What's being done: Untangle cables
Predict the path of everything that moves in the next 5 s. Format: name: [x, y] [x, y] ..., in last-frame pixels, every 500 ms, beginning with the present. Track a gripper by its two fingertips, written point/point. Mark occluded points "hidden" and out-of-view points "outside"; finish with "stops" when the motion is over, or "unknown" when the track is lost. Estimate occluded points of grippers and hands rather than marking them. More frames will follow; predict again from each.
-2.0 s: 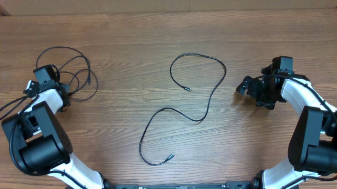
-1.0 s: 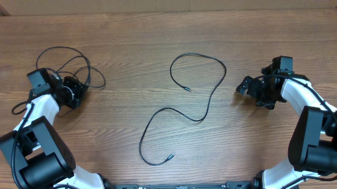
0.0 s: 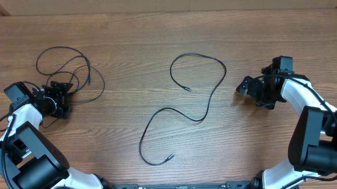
robot's left gripper: [71, 104]/[72, 85] [77, 96]/[76, 78] [91, 91]/[92, 73] [117, 84]/[123, 66] [141, 81]/[150, 67] [159, 83]/[167, 75] [173, 88]/[177, 84] [162, 89]/[163, 88] [157, 87]/[157, 87] [156, 88]/[157, 88] [153, 88]/[153, 88]
robot's right gripper: [238, 90]/[257, 101] [238, 90]/[257, 101] [238, 90]/[257, 101] [238, 90]/[257, 101] [238, 90]/[257, 101] [238, 90]/[257, 101] [238, 90]/[257, 101] [238, 90]/[257, 101] [237, 88]/[256, 98] [224, 92]/[230, 100] [206, 97]/[206, 97]

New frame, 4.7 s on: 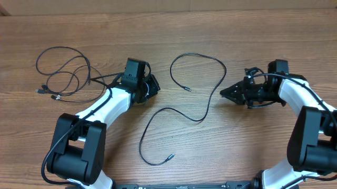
long black cable with silver plugs: [183, 102] [183, 102] [183, 102] [183, 102] [183, 102] [183, 102] [183, 102] [183, 102] [183, 102] [179, 92] [189, 81]
robot's left gripper: [156, 88]/[157, 88] [151, 88]/[151, 88] [137, 88]/[137, 88] [128, 88]/[128, 88] stops
robot's right gripper: [220, 94]/[220, 94] [194, 100]/[195, 101] [165, 109]/[168, 109] [144, 135]/[150, 133] [133, 147]/[147, 143] [138, 142]/[141, 142] [139, 143]/[148, 144] [138, 141]/[146, 143] [140, 142]/[146, 143] [125, 123]/[125, 123] [152, 81]/[152, 81]

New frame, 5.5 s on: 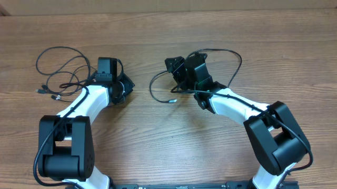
long black cable with silver plugs: [196, 77] [196, 77] [196, 77] [194, 79] [191, 81] [191, 82] [192, 82] [196, 81] [196, 90] [180, 98] [178, 98]
robot's left gripper: [129, 89]/[130, 88] [129, 88]/[131, 86] [131, 87]/[133, 85] [131, 87]/[134, 85] [131, 87]/[134, 85] [131, 87]/[134, 85] [131, 88]/[134, 85] [131, 88]/[134, 85] [131, 88]/[134, 85] [138, 82]/[143, 78] [136, 89]/[145, 84]
robot's right gripper: [167, 60]/[175, 72] [176, 63]/[189, 69] [190, 73]/[207, 80] [188, 87]/[200, 92] [189, 105]/[202, 107] [186, 85]/[201, 83] [187, 86]/[201, 82] [192, 84]/[192, 84] [188, 91]/[188, 91] [166, 96]/[166, 96] [172, 95]/[182, 97]

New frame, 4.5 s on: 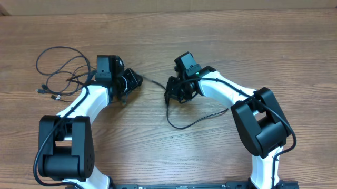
long black cable with silver plugs: [180, 98] [178, 98] [177, 98] [176, 99] [176, 99] [177, 96] [181, 91] [186, 98] [191, 101] [197, 101] [196, 100]
robot's left gripper: [138, 82]/[143, 78] [136, 89]/[145, 84] [134, 89]/[146, 86] [133, 83]/[143, 79] [132, 77]/[143, 71] [136, 76]/[138, 74] [152, 37]/[152, 37] [182, 65]/[182, 65] [198, 74]/[199, 75] [213, 86]/[215, 91] [210, 92]/[214, 98]
robot's right gripper: [166, 96]/[166, 96] [172, 95]/[182, 97] [224, 76]/[243, 87] [253, 75]/[271, 89] stops

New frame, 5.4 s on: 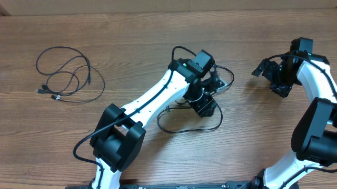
long black cable with silver plugs: [196, 100] [196, 100] [196, 99] [195, 99] [195, 98] [195, 97] [194, 94] [194, 89] stops
robot's left gripper: [201, 105]/[211, 114] [172, 105]/[184, 115] [164, 107]/[169, 111] [169, 96]/[169, 97] [162, 98]/[177, 107] [161, 101]/[171, 107] [167, 102]/[167, 102] [169, 93]/[171, 93] [172, 85]/[178, 88] [176, 83]/[187, 89] [172, 83]/[181, 88]

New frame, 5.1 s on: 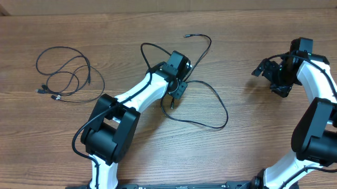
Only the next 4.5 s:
long black cable with silver plugs: [194, 88] [195, 86] [196, 85] [199, 85] [192, 86] [181, 89] [177, 91] [175, 92] [177, 96] [180, 102]
robot's left gripper: [171, 85]/[179, 89] [177, 84]/[177, 84] [183, 85]/[184, 85] [190, 84]/[191, 84] [180, 83]/[180, 83] [171, 87]/[175, 89] [166, 84]/[180, 95] [169, 88]/[179, 100] [175, 92]/[183, 107] [180, 99]/[182, 107]
robot's right gripper: [253, 75]/[271, 89] [253, 75]/[271, 89] [251, 75]/[269, 90] [233, 88]/[250, 102] [198, 93]/[216, 102] [178, 100]/[196, 105] [175, 104]/[190, 106] [184, 96]/[197, 100] [202, 89]/[214, 96] [214, 88]/[227, 98]

